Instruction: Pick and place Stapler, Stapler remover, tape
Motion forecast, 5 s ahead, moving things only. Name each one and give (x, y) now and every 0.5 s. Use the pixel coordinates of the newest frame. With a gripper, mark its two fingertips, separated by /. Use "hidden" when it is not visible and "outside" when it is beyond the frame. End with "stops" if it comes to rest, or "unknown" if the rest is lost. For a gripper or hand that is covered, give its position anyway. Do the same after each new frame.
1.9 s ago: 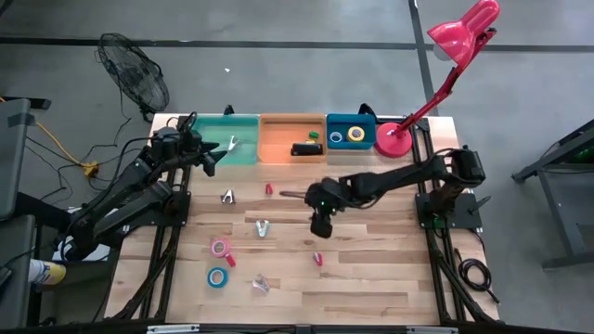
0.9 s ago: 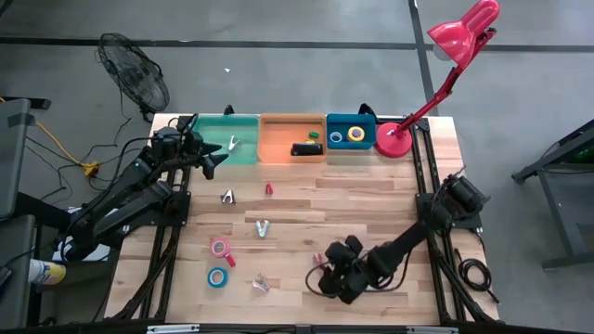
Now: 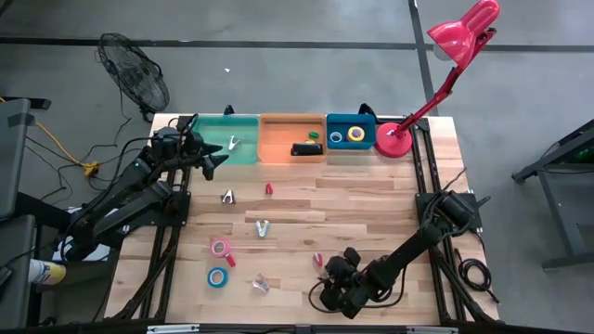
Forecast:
pink and white mini stapler: (318, 259) (318, 259) (316, 258) (316, 257) hidden hidden hidden hidden hidden hidden (307, 137)
robot's right gripper: (319, 277)/(325, 267) (318, 273)/(324, 263) (313, 263)/(320, 253) (313, 257)/(317, 249) (312, 252)/(314, 248) (301, 198)/(303, 195) (309, 148)/(311, 144) (309, 138)/(310, 134) (307, 138)/(308, 132) (306, 141)/(310, 131) (316, 142)/(320, 130)

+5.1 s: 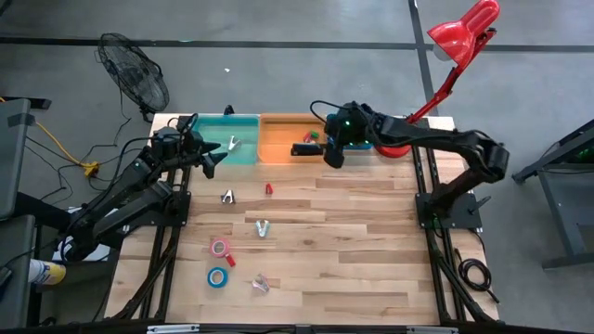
robot's left gripper: (221, 145)/(227, 153) (219, 145)/(227, 152) (221, 153)/(230, 157) (222, 160)/(231, 163) (223, 167)/(233, 171) (223, 177)/(234, 181) (223, 188)/(234, 190) (226, 190)/(237, 192) (225, 189)/(237, 192) (223, 197)/(235, 199) (227, 201)/(232, 202)
robot's right gripper: (320, 145)/(325, 133) (340, 165)/(347, 154) (331, 183)/(336, 171) (330, 195)/(335, 183) (330, 198)/(334, 185) (330, 201)/(334, 188) (331, 201)/(334, 188) (331, 204)/(333, 190) (331, 208)/(333, 195) stops

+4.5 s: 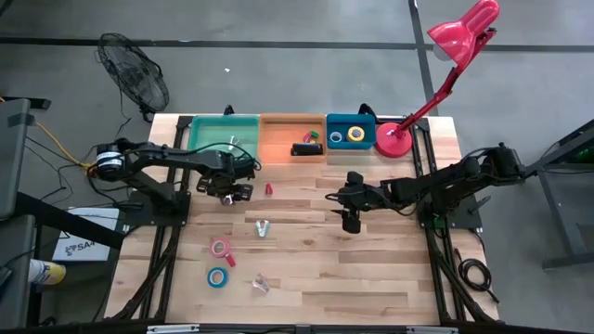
black and silver staple remover: (227, 198) (228, 199) hidden hidden hidden hidden hidden hidden (218, 138) (219, 139) (219, 144)
robot's left gripper: (223, 197)/(235, 199) (227, 201)/(232, 202) (234, 190)/(238, 192) (241, 150)/(246, 153) (231, 134)/(236, 136) (218, 132)/(223, 133) (215, 134)/(220, 135) (214, 135)/(223, 138) (214, 135)/(224, 139) (217, 134)/(227, 139) (213, 129)/(227, 135)

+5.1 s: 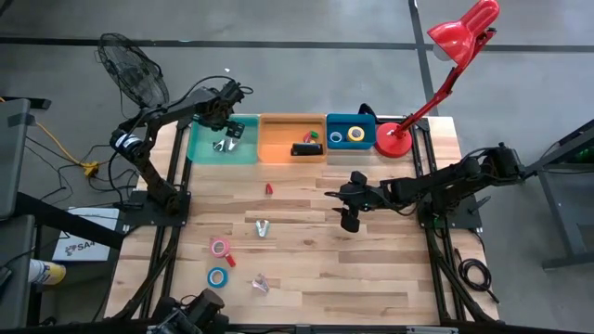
robot's left gripper: (213, 126)/(227, 132) (220, 129)/(235, 137) (232, 159)/(248, 168) (241, 196)/(257, 204) (252, 224)/(268, 230) (256, 230)/(272, 235) (256, 217)/(272, 221) (257, 220)/(271, 224) (258, 221)/(271, 225) (261, 222)/(268, 225) (258, 212)/(263, 214)

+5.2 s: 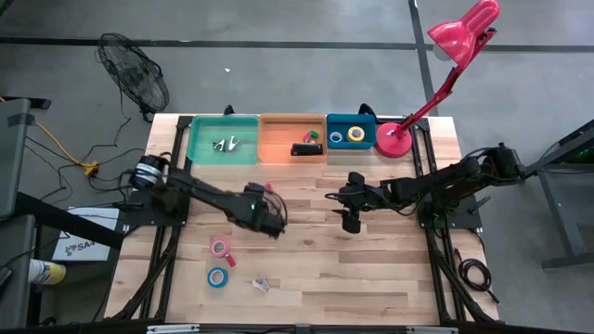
robot's left gripper: (252, 198)/(257, 200) (233, 152)/(238, 154) (224, 130)/(229, 132) (219, 133)/(225, 134) (217, 133)/(226, 135) (214, 129)/(229, 134) (229, 133)/(243, 142) (221, 133)/(236, 142) (214, 144)/(229, 153) (240, 160)/(252, 171) (252, 175)/(265, 181)
robot's right gripper: (332, 211)/(334, 197) (332, 210)/(334, 196) (331, 203)/(334, 190) (331, 203)/(334, 190) (332, 203)/(334, 190) (333, 203)/(335, 190) (334, 203)/(336, 190) (323, 201)/(326, 188) (298, 193)/(302, 180) (301, 196)/(306, 184) (335, 188)/(343, 178)

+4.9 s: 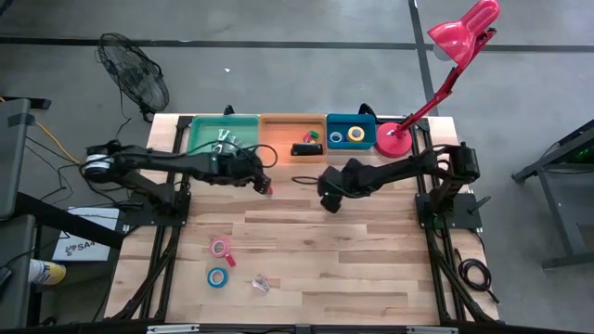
robot's left gripper: (250, 172)/(264, 179) (257, 185)/(271, 190) (261, 187)/(276, 190) (263, 187)/(277, 190) (264, 191)/(275, 193) (265, 194)/(272, 196) (267, 195)/(270, 196) (273, 180)/(275, 182) (283, 144)/(285, 146) (273, 134)/(276, 137) (272, 138)/(276, 141)
robot's right gripper: (331, 189)/(338, 179) (343, 190)/(350, 179) (356, 193)/(364, 184) (351, 190)/(358, 180) stops

